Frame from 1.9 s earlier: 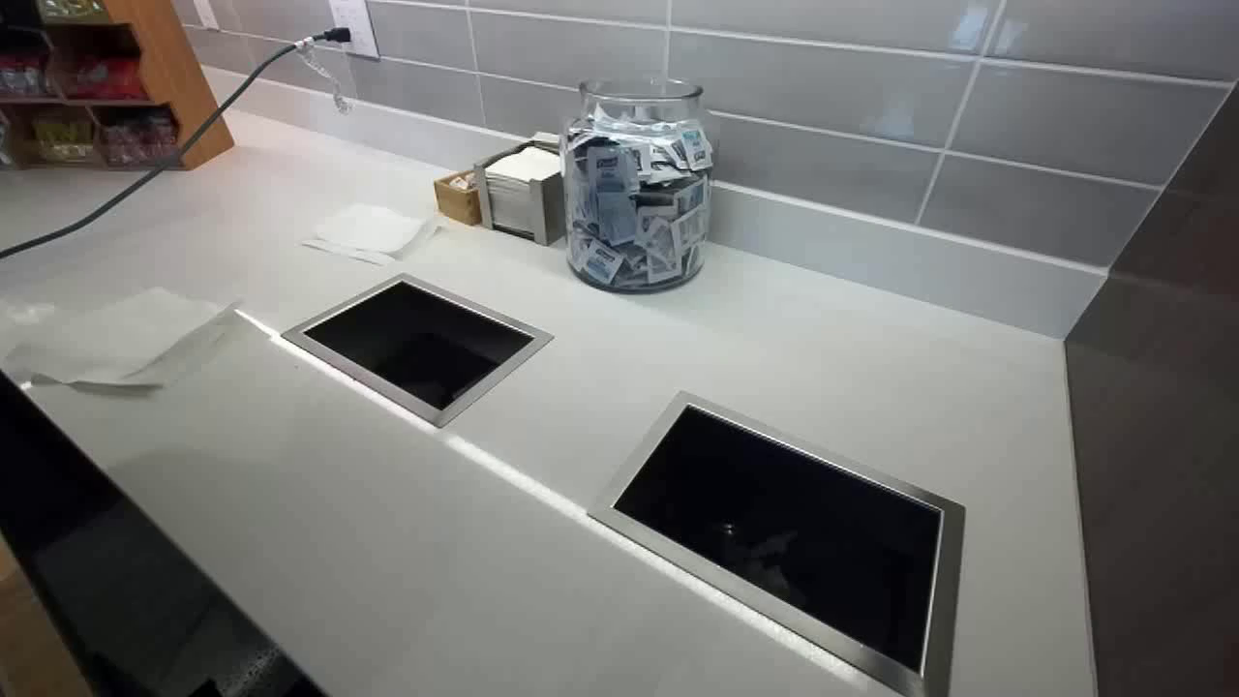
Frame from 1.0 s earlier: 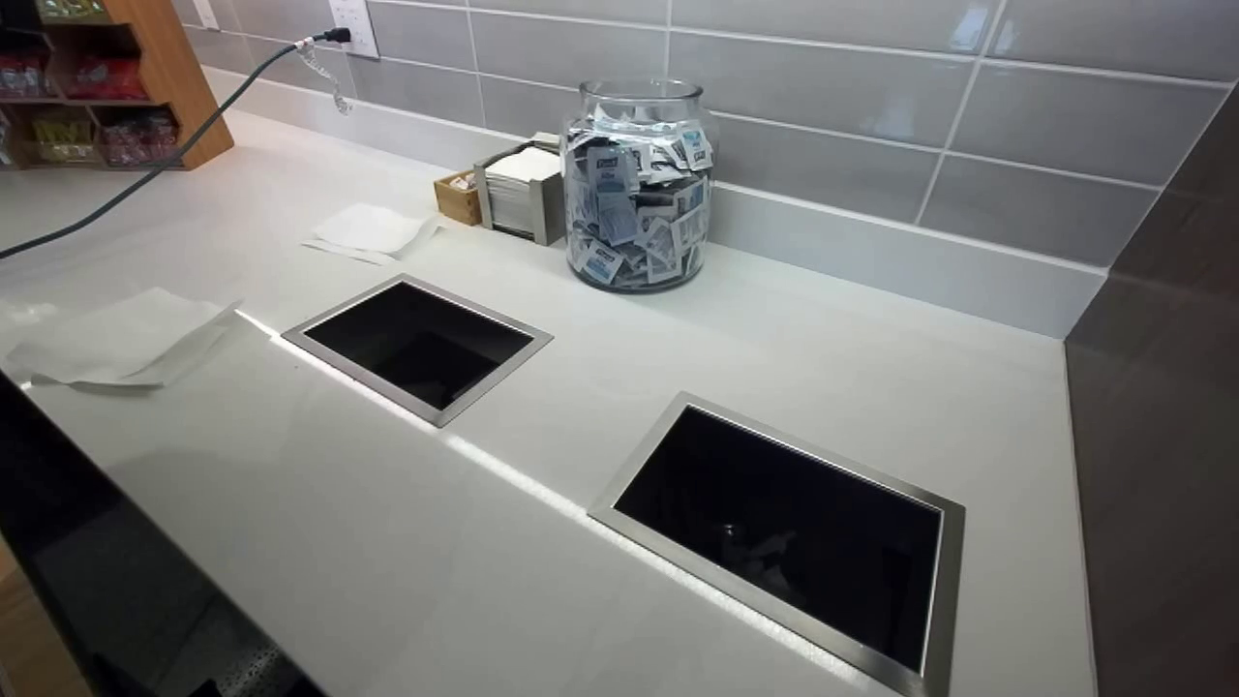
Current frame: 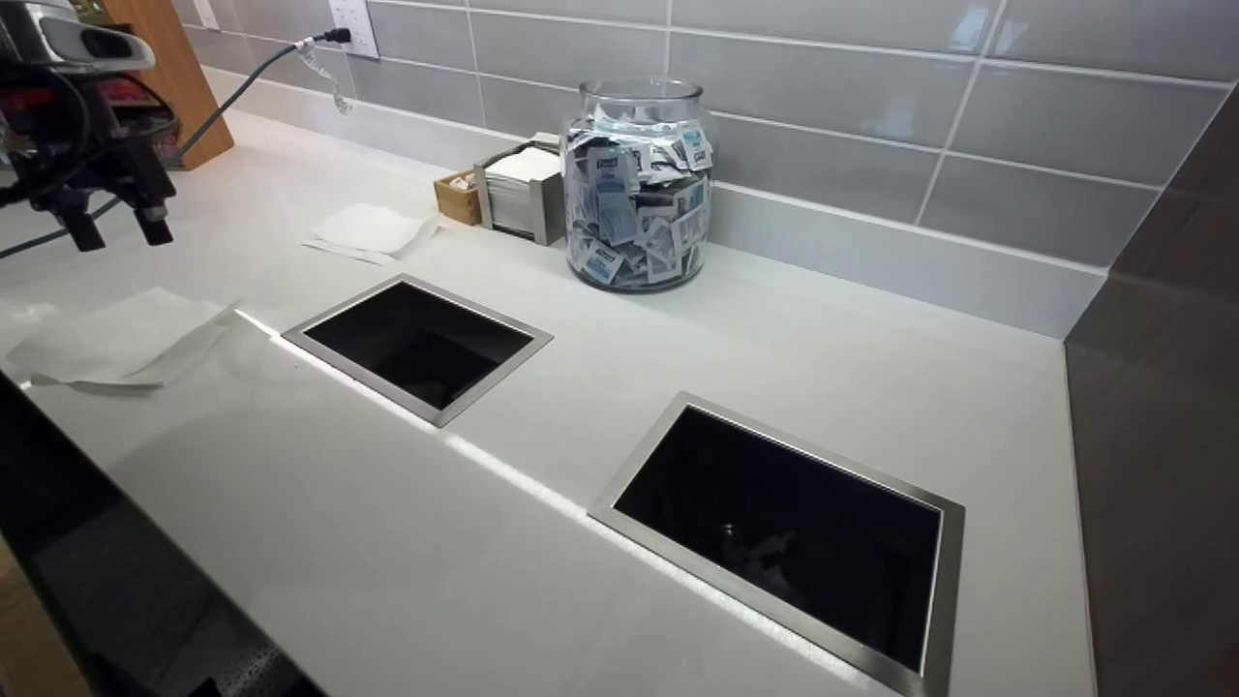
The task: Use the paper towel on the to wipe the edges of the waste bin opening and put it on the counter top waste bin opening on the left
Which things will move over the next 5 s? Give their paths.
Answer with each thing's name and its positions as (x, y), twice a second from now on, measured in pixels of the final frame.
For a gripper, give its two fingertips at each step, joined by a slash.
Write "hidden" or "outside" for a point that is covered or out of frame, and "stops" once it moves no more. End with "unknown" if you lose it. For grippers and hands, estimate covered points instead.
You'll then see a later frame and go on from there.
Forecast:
large white paper towel: (122, 337) (122, 337) (122, 337) (125, 337) (136, 337) (165, 316) (195, 296) (221, 279) (248, 275) stops
gripper: (163, 243)/(99, 249) (182, 242)/(119, 244) (188, 286)/(127, 280) (188, 323)/(132, 318) (181, 340)/(161, 338) (195, 324)/(194, 324) (228, 300)/(227, 300) (251, 280)/(250, 280) (278, 276)/(277, 276) (267, 280)/(266, 280) (264, 273)/(263, 273)

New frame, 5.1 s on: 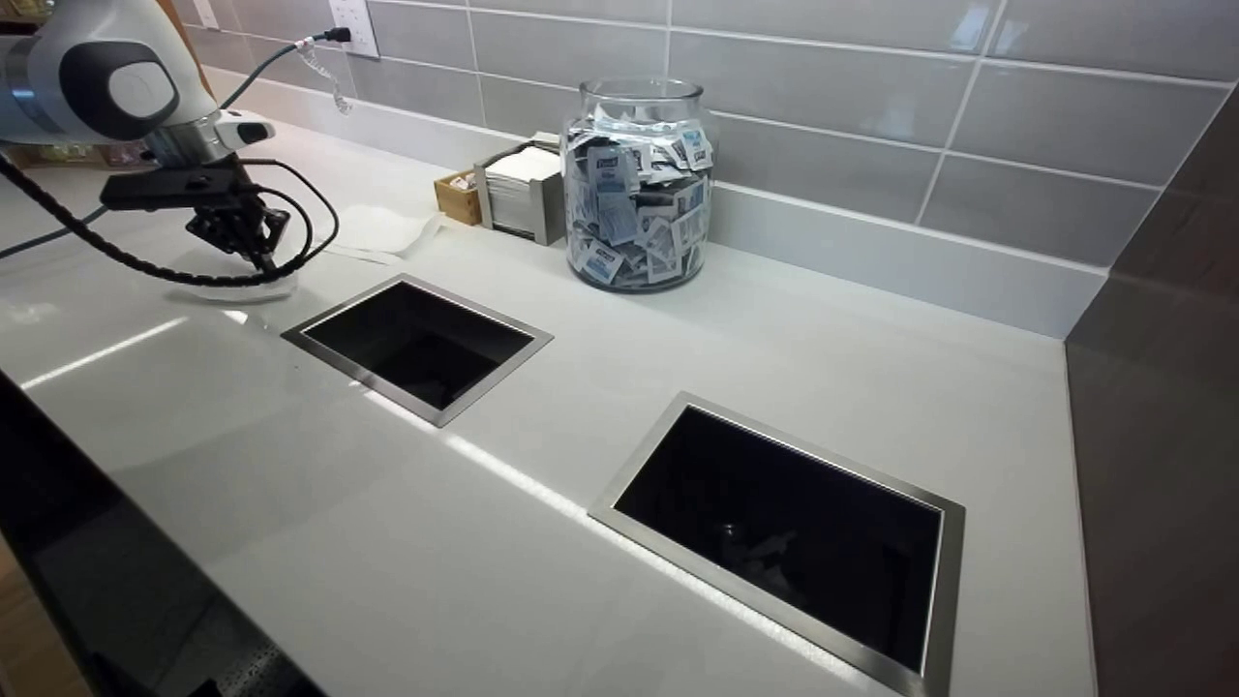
large white paper towel: (242, 269) (235, 276) (242, 271) (271, 278) (256, 296) (224, 322) (228, 351) (251, 353) (248, 345) (244, 352) (250, 372)
gripper: (271, 273)/(270, 273) (269, 280)/(267, 280) (270, 275)/(269, 275) (307, 279)/(306, 280) (290, 297)/(289, 298) (256, 322)/(255, 322) (266, 350)/(265, 350) (291, 361)/(290, 361) (277, 339)/(276, 339) (279, 348)/(278, 348) (291, 380)/(290, 380)

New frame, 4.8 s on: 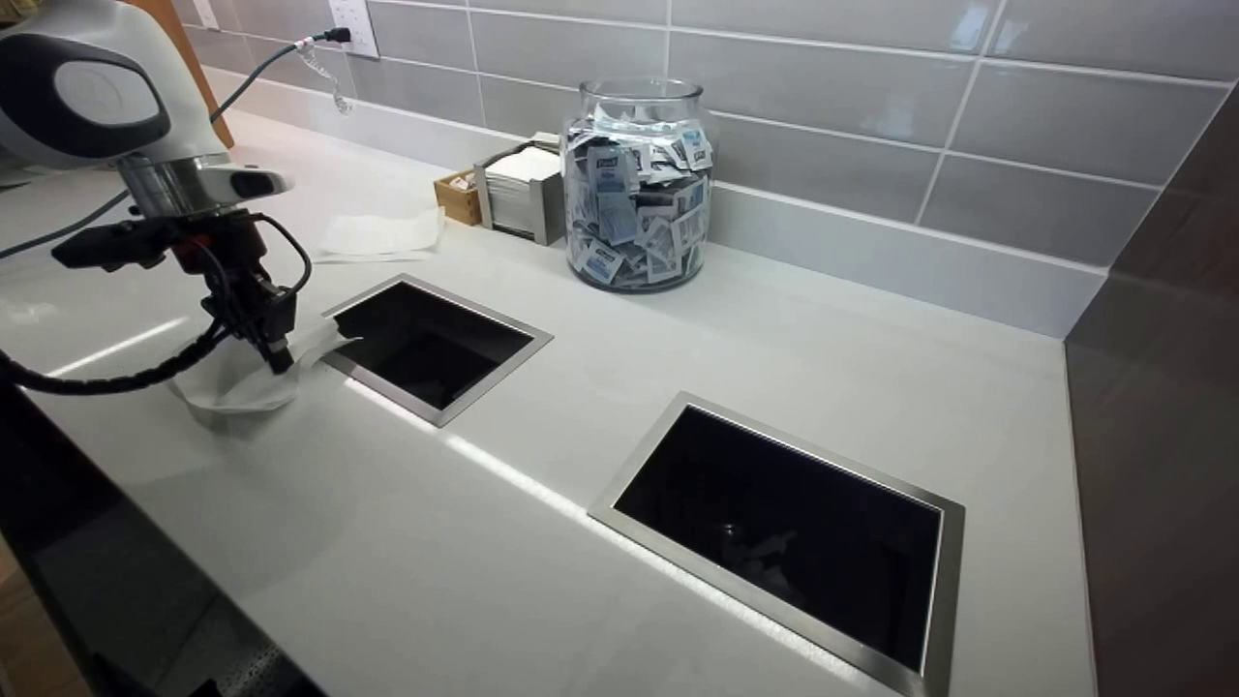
large white paper towel: (252, 370) (248, 375) (244, 329) (284, 302) (323, 289) (343, 279) (306, 289) (270, 310) (255, 326) (275, 337) (332, 317)
gripper: (285, 368)/(285, 368) (286, 377)/(285, 377) (271, 326)/(270, 326) (310, 307)/(309, 307) (349, 295)/(348, 295) (369, 284)/(368, 284) (331, 290)/(330, 289) (295, 315)/(293, 315) (282, 333)/(281, 332) (305, 343)/(304, 342) (351, 324)/(350, 324)

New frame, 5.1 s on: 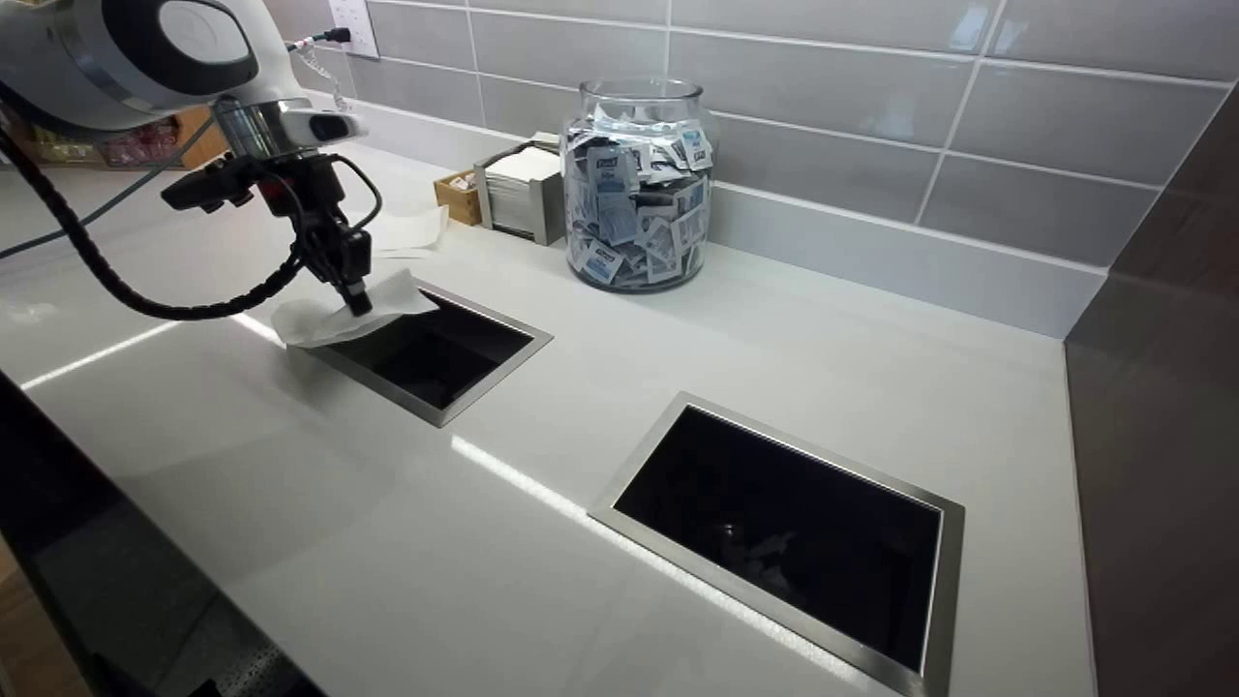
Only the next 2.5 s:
large white paper towel: (348, 310) (382, 340) (416, 369) (434, 385) stops
gripper: (365, 311)/(364, 311) (379, 290)/(375, 290) (388, 283)/(364, 281) (386, 274)/(353, 271) (362, 243)/(331, 229) (288, 186)/(264, 170)

